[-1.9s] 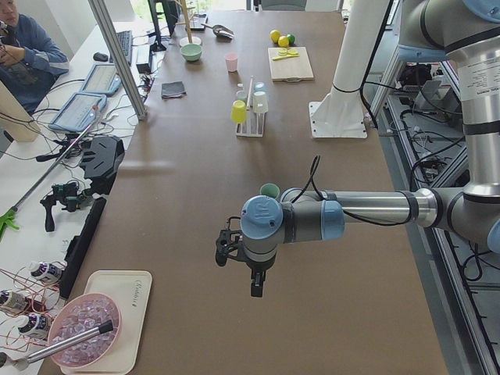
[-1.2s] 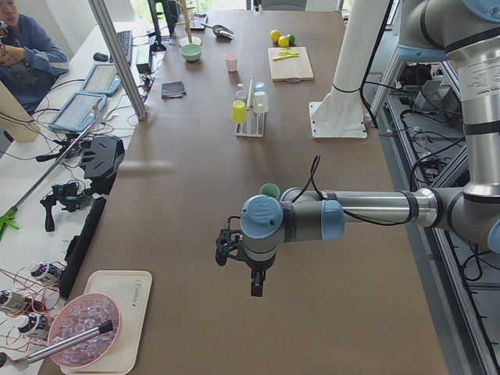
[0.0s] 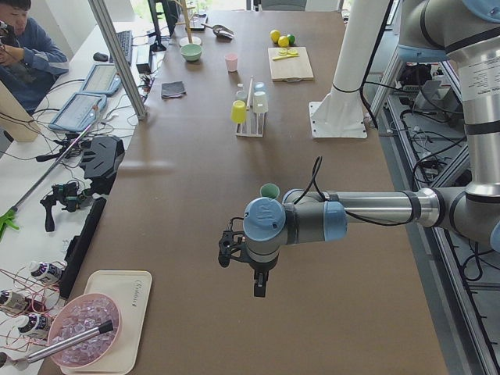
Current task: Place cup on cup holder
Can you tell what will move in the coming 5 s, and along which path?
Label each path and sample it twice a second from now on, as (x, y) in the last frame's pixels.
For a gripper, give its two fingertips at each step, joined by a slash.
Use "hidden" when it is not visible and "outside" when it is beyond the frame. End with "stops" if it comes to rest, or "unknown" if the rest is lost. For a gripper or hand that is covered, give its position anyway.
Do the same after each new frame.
robot's left gripper: (260, 289)/(263, 259) (261, 289)/(264, 258) (237, 283)/(242, 253) (220, 260)/(226, 233) (212, 241)/(218, 218) (220, 232)/(226, 210) (219, 214)/(227, 196) (230, 208)/(239, 190) (243, 201)/(250, 184) (253, 199)/(261, 182) (255, 203)/(264, 187)
robot's right gripper: (256, 13)/(258, 6) (255, 12)/(258, 6) (254, 12)/(256, 5) (253, 11)/(255, 5) (252, 10)/(253, 4) (242, 6)/(243, 0) (228, 9)/(228, 3) (217, 25)/(216, 19) (208, 39)/(206, 33) (200, 50)/(198, 44) (200, 55)/(199, 47)

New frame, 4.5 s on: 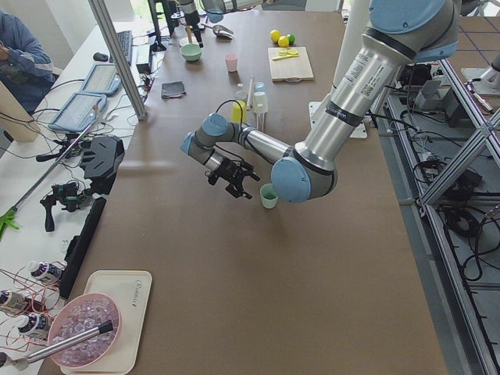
green cup: (270, 195) (270, 195) (270, 195) (270, 195) (270, 195) (270, 195) (270, 195) (270, 196) (270, 197) (265, 192) (259, 188)
robot's left gripper: (253, 199)/(261, 183) (255, 203)/(264, 187) (257, 202)/(265, 186) (261, 202)/(269, 186) (263, 204)/(272, 189) (266, 205)/(275, 190) (267, 206)/(277, 191) (267, 206)/(277, 192) (269, 206)/(277, 194) (267, 205)/(274, 194) (255, 198)/(263, 187)
robot's right gripper: (200, 51)/(198, 44) (200, 56)/(199, 48) (209, 63)/(206, 55) (215, 68)/(212, 60) (219, 71)/(215, 63) (222, 70)/(219, 62) (227, 72)/(224, 64) (228, 71)/(225, 64) (229, 70)/(225, 62) stops

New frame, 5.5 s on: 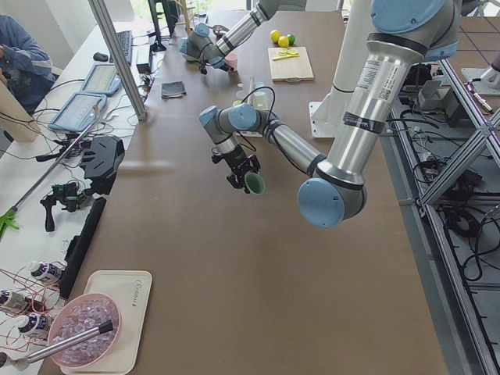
green cup: (253, 183) (245, 163) (236, 142) (240, 124) (246, 105) (253, 88) (257, 88) (261, 89) (261, 90) (258, 91) (256, 93)
pink cup: (231, 63) (229, 59) (226, 55) (226, 48) (225, 40) (225, 33) (214, 37) (203, 42) (199, 46) (203, 51) (206, 54)
robot's left gripper: (249, 193)/(259, 182) (237, 171)/(247, 161) (232, 147)/(243, 138) (226, 122)/(240, 114) (234, 104)/(246, 97) (245, 95)/(256, 90) (258, 95)/(268, 90) (258, 97)/(268, 91) (255, 97)/(263, 89) (251, 99)/(258, 91) (249, 101)/(257, 93)
robot's right gripper: (233, 71)/(229, 63) (233, 69)/(230, 63) (228, 64)/(225, 58) (216, 50)/(213, 45) (220, 40)/(216, 35) (224, 40)/(220, 36) (211, 44)/(206, 38) (198, 50)/(193, 43) (194, 52)/(189, 47) (200, 56)/(195, 52) (204, 58)/(198, 55)

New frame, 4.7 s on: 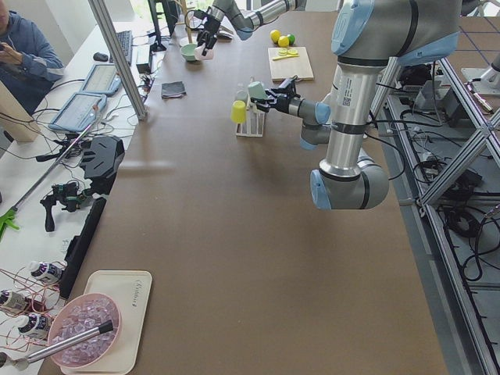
green cup: (257, 91) (256, 93) (256, 97) (257, 104) (258, 110) stops
pink cup: (204, 53) (208, 55) (212, 57) (217, 60) (221, 63) (228, 64) (232, 63) (233, 64) (234, 69) (236, 73) (237, 74)
robot's left gripper: (250, 100)/(258, 92) (249, 101)/(257, 94) (249, 103)/(257, 95) (250, 104)/(257, 96) (250, 105)/(260, 94) (252, 94)/(264, 83) (250, 92)/(261, 84) (251, 91)/(262, 83) (243, 92)/(255, 81) (222, 102)/(235, 90) (205, 127)/(217, 111)
robot's right gripper: (203, 59)/(197, 56) (205, 56)/(198, 54) (210, 56)/(203, 55) (210, 57)/(201, 57) (216, 61)/(207, 63) (230, 61)/(220, 64) (233, 62)/(222, 64) (234, 60)/(222, 62) (236, 63)/(225, 65) (237, 70)/(226, 71) (238, 71)/(227, 73)

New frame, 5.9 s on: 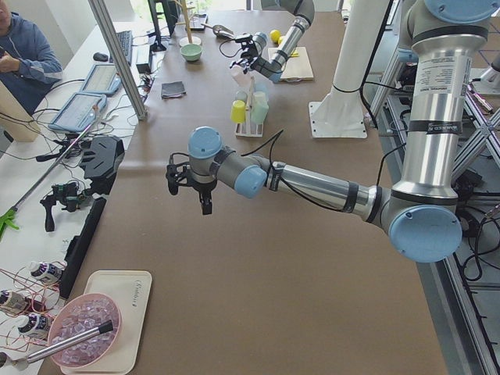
pink cup: (240, 76) (240, 77) (240, 77) (239, 75) (239, 77) (240, 78) (240, 78) (241, 79) (241, 82) (241, 86) (241, 89)
robot's left gripper: (204, 209)/(202, 185) (224, 256)/(220, 230) (228, 268)/(228, 241) (229, 273)/(229, 245) (235, 275)/(233, 247) (236, 275)/(234, 247) (238, 271)/(235, 243) (241, 275)/(237, 246) stops

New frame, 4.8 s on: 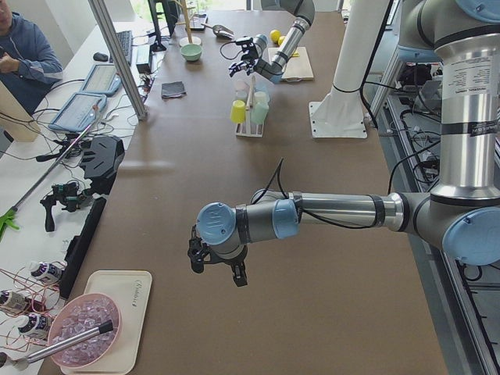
robot's right gripper: (245, 75)/(229, 76) (244, 74)/(229, 75) (233, 64)/(217, 64) (214, 59)/(202, 58) (212, 60)/(206, 58) (217, 51)/(216, 46) (227, 43)/(228, 37) (243, 33)/(242, 26) (249, 21)/(248, 15) (250, 16)/(251, 10) (250, 11)/(252, 5)

